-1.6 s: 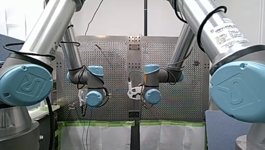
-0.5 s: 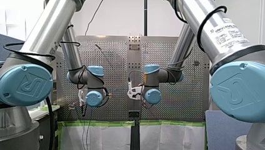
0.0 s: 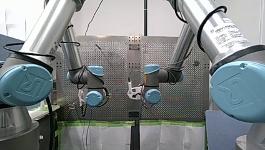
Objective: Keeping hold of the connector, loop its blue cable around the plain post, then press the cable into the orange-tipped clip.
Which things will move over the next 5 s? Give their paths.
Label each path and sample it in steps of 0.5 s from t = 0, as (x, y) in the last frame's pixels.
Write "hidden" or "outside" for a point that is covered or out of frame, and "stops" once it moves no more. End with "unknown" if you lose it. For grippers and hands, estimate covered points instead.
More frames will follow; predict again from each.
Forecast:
blue cable with connector: (94, 109) (94, 109) (94, 109) (94, 108) (95, 108) (96, 107) (95, 106) (95, 106) (95, 102) (96, 96) (93, 88)
robot's left gripper: (104, 92) (104, 92) (104, 92) (107, 89) (108, 88) (108, 88) (108, 88) (106, 87) (106, 77) (106, 62) (99, 46)
robot's right gripper: (142, 88) (142, 88) (142, 88) (142, 88) (142, 88) (142, 88) (142, 88) (139, 90) (135, 75) (134, 54) (136, 34)

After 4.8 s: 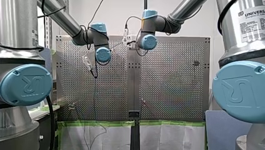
blue cable with connector: (95, 91) (89, 83) (84, 75) (83, 75) (81, 75) (81, 75) (81, 76) (82, 78) (83, 79) (85, 80) (86, 81)
robot's left gripper: (103, 53) (95, 35) (90, 23) (91, 26) (87, 29) (86, 36) (86, 42) (88, 48) (89, 51) (92, 56) (92, 58)
robot's right gripper: (135, 42) (135, 33) (136, 28) (135, 34) (137, 37) (138, 40) (137, 43) (137, 48) (134, 61) (133, 68) (132, 78)

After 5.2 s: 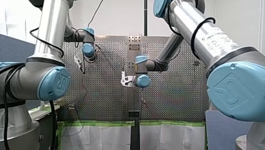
blue cable with connector: (87, 82) (89, 82) (90, 83) (92, 84) (94, 85) (95, 86) (97, 87) (98, 88) (99, 87) (99, 86) (99, 85)
robot's right gripper: (132, 81) (131, 83) (133, 86) (135, 100) (138, 113) (144, 125) (150, 139) (153, 138) (156, 127) (156, 117) (158, 109)

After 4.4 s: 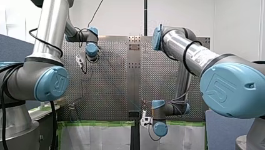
robot's left gripper: (93, 58) (93, 59) (93, 59) (93, 59) (93, 59) (92, 63) (93, 68) (95, 71) (92, 75) (85, 73) (82, 55)
robot's right gripper: (156, 119) (157, 111) (159, 101) (160, 104) (160, 108) stops

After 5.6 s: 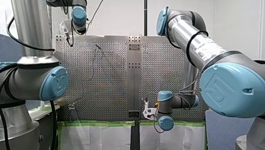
robot's left gripper: (81, 30) (83, 22) (91, 36) (88, 37) (89, 39) (88, 39) (91, 38) (100, 39) (109, 43) (110, 49) (109, 54)

